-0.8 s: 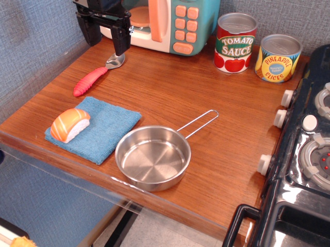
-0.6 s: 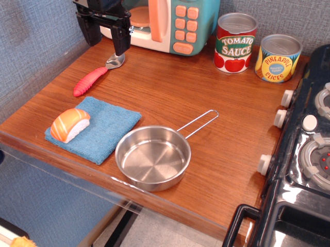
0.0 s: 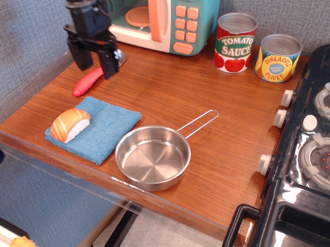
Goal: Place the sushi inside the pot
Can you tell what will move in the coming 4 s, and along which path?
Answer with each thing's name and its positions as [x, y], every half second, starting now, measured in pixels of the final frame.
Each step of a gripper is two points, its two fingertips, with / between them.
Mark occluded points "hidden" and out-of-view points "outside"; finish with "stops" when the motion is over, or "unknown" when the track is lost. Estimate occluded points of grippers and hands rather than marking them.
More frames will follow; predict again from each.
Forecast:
orange salmon sushi: [70, 125] [70, 125] [71, 126] [75, 122] [106, 110] [146, 143] [154, 158] stops
black robot gripper: [86, 68]/[110, 77] [67, 82]/[90, 93] [69, 104]/[90, 118] [73, 117]/[93, 134] [103, 104]/[124, 120] [143, 138]/[162, 157] [147, 152]/[171, 173] [124, 119]/[153, 139] [113, 115]/[146, 134]

